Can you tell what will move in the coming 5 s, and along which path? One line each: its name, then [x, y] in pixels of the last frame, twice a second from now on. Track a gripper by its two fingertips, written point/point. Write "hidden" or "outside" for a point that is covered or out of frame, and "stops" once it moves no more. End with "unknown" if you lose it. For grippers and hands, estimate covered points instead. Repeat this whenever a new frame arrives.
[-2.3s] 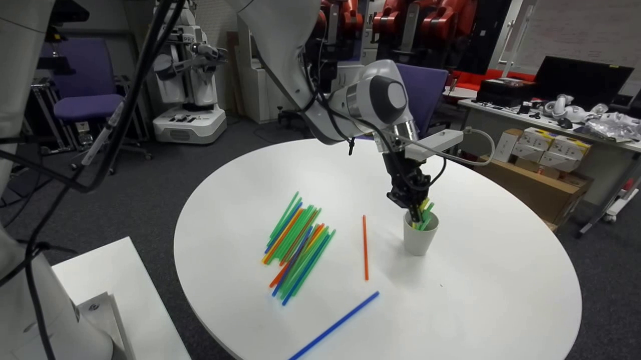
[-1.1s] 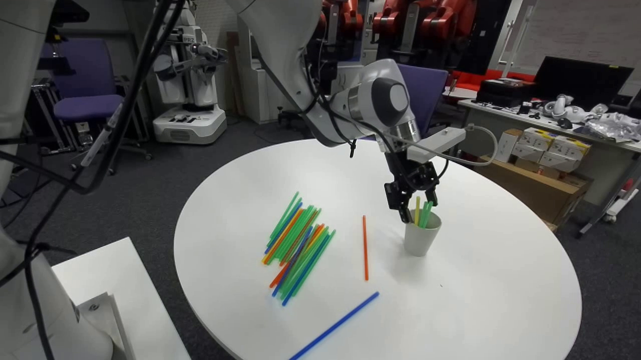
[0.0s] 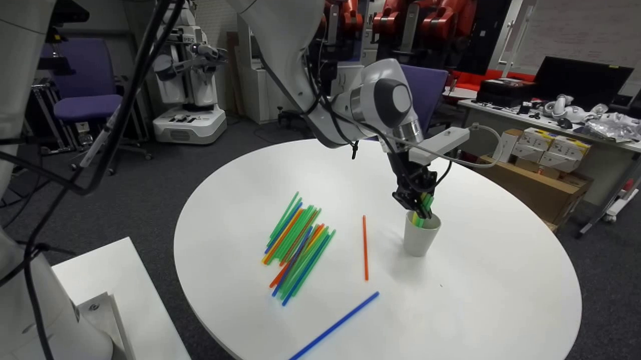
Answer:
yellow straw: [416, 222] [421, 206] [414, 193] [391, 187] [368, 181] [362, 179] [362, 179] [362, 179] [362, 179] hidden hidden
green straw: [420, 222] [426, 205] [425, 189] [414, 172] [404, 156] [378, 179] [368, 184] hidden hidden [332, 231] [321, 251]
green straw: [422, 223] [426, 205] [425, 187] [415, 170] [405, 153] [381, 176] [373, 183] hidden hidden [337, 230] [331, 247]
gripper: [428, 218]/[427, 219] [435, 199]/[434, 201] [447, 171]/[446, 173] [441, 136]/[440, 138] [419, 139]/[417, 140] [388, 184]/[386, 185] [372, 191]/[370, 191] [374, 194]/[372, 194] [379, 222]/[377, 221] [348, 249]/[346, 248] [335, 256]/[333, 255]

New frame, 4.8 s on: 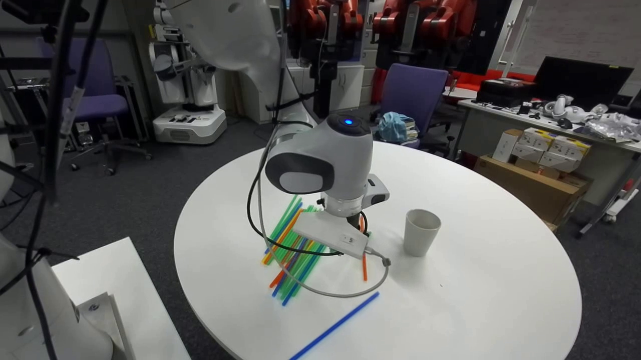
green straw: [322, 246] [318, 258] stops
green straw: [330, 244] [331, 251] [343, 258] [366, 283] stops
orange straw: [364, 247] hidden hidden hidden [339, 235] [339, 235] hidden hidden hidden hidden hidden
gripper: [341, 253]/[338, 252] [331, 256]/[331, 256] [337, 260]/[324, 254] [346, 262]/[316, 248] [379, 272]/[346, 255] [366, 301]/[343, 274] [358, 290]/[346, 262] [368, 299]/[352, 270] [368, 303]/[350, 275] [364, 299]/[347, 274] [367, 303]/[345, 274]

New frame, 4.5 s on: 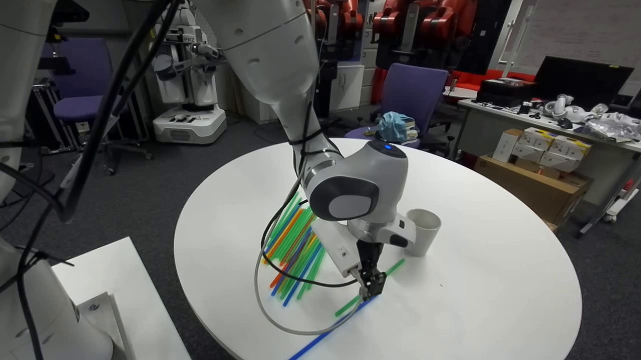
green straw: [371, 287] [369, 285] [367, 283] [365, 280] [357, 270] [348, 249] [336, 239] [325, 238] stops
blue straw: [335, 326] [331, 324] [328, 322] [324, 319] [322, 302] [328, 288] [326, 277] [320, 274] stops
gripper: [364, 299]/[347, 274] [366, 304]/[345, 275] [366, 312]/[345, 281] [353, 301]/[341, 286] [350, 288]/[348, 286] [352, 264]/[351, 263] [345, 248]/[345, 248] [330, 247]/[329, 247] [339, 253]/[324, 245] [360, 249]/[333, 234] [350, 252]/[333, 231]

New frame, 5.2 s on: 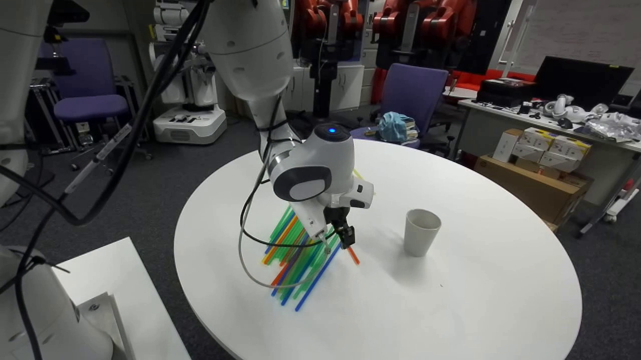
orange straw: [342, 235] [342, 235] [342, 235] [342, 235] [342, 235] [342, 235] [342, 235] [342, 235] [343, 234] [350, 231] [369, 238]
gripper: [345, 248]/[329, 225] [352, 223]/[329, 205] [360, 225]/[332, 214] [373, 222]/[344, 220] [376, 223]/[349, 229] [374, 234]/[349, 245] [368, 240]/[344, 251] [362, 245]/[345, 253] [355, 249]/[353, 250] [363, 245]/[363, 245] [381, 253]/[381, 253]

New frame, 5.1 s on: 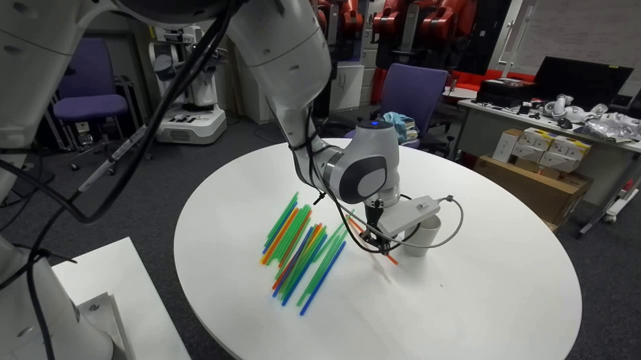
green straw: [319, 267] [319, 267] [317, 267] [306, 265] stops
green straw: [334, 236] [332, 238] [322, 238] stops
blue straw: [322, 278] [322, 278] [319, 278] [308, 276] stops
orange straw: [372, 239] [362, 241] [337, 245] [330, 246] [333, 241] [321, 233] [301, 235] [295, 253] [296, 261] stops
gripper: [385, 253]/[384, 253] [380, 253]/[380, 253] [336, 264]/[336, 264] [311, 258]/[311, 258] [304, 251]/[303, 251] [315, 234]/[314, 234] [309, 229]/[309, 229] [298, 249]/[297, 249] [301, 268]/[296, 265] [320, 268]/[297, 255] [339, 221]/[313, 206]

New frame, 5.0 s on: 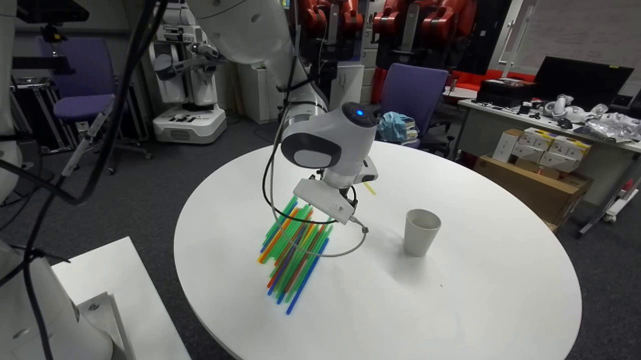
gripper: [339, 221]/[313, 206] [355, 194]/[338, 175] [368, 187]/[356, 169] [367, 189]/[357, 171] [359, 206]/[355, 191] [358, 201]/[361, 186] [364, 198]/[369, 183] [364, 200]/[372, 187] [367, 198]/[371, 192] [372, 195]/[372, 195] [377, 196]/[378, 195]

